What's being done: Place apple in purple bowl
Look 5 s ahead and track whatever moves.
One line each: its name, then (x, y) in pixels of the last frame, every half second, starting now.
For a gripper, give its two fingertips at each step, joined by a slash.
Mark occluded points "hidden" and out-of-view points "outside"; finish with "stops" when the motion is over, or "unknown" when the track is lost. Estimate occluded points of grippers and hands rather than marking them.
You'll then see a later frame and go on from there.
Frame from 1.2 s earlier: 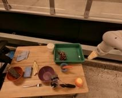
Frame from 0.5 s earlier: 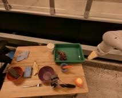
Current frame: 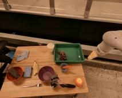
shiny metal utensil: (55, 82) (55, 82) (55, 82) (55, 82) (55, 82) (55, 82) (55, 82) (55, 82) (55, 82) (54, 87) (54, 92)
black-handled utensil: (67, 86) (67, 86) (67, 86) (67, 86) (67, 86) (67, 86) (67, 86) (67, 86) (67, 86) (69, 89) (70, 92)
robot's right gripper: (90, 59)/(102, 54) (90, 59)/(102, 54) (90, 59)/(102, 54) (88, 65)/(100, 59) (84, 73)/(95, 66) (83, 74)/(93, 67) (79, 76)/(89, 70) (77, 79)/(87, 73) (73, 82)/(83, 76) (73, 83)/(83, 77) (76, 84)/(82, 80)

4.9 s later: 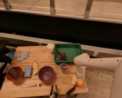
red-yellow apple: (79, 82) (80, 80) (83, 71) (82, 63) (76, 59) (74, 60) (62, 63) (51, 66) (48, 69) (48, 71) (47, 73)
robot's right gripper: (75, 84)/(82, 79) (79, 81)/(81, 80) (83, 71)/(84, 71) (79, 60)/(80, 60) (76, 58)/(77, 58) (74, 59)/(75, 59) (62, 61)/(62, 61) (50, 65)/(51, 64) (47, 68)/(49, 67) (43, 71)/(49, 66) (43, 71)/(50, 66)

